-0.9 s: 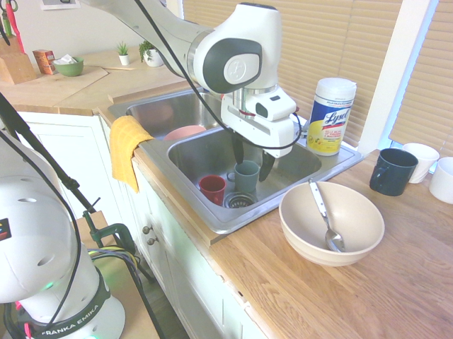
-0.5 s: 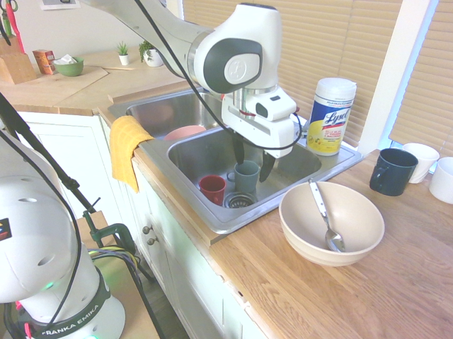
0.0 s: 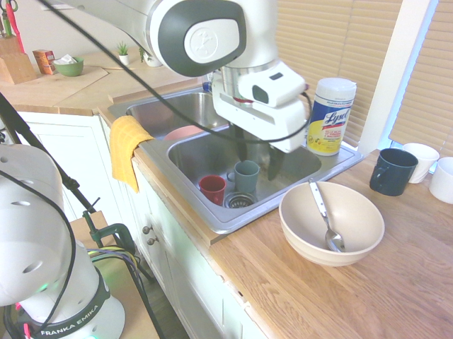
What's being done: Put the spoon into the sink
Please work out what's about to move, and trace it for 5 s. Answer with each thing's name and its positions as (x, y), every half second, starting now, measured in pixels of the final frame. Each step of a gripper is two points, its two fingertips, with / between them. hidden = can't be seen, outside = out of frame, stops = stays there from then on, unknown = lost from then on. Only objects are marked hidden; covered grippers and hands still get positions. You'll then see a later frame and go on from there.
metal spoon with white handle: (326, 218) (326, 218) (326, 218) (326, 218) (326, 218) (328, 219) (328, 216) (324, 209) (315, 187) (291, 150) (270, 156)
gripper: (276, 177)/(250, 160) (331, 197)/(292, 180) (352, 209)/(311, 198) (349, 215)/(309, 206) (346, 221)/(312, 214) (342, 222)/(322, 217) (333, 220)/(330, 219) (330, 215)/(330, 215) (325, 190)/(325, 190) (298, 147)/(298, 147) (264, 144)/(264, 144)

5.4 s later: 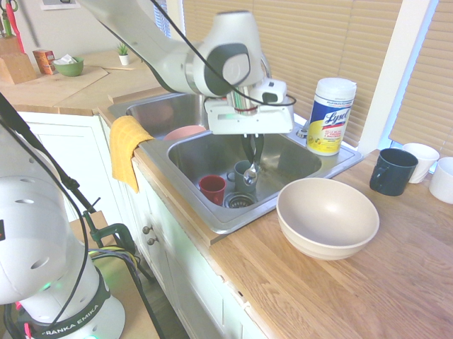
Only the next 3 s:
metal spoon with white handle: (253, 161) (255, 183) (259, 192) (264, 195) (266, 196) (268, 196) (270, 196)
gripper: (261, 162)/(261, 162) (261, 183)/(261, 183) (266, 198)/(266, 198) (269, 203)/(269, 203) (270, 207)/(270, 207) (272, 209)/(272, 209) (274, 210)/(274, 210)

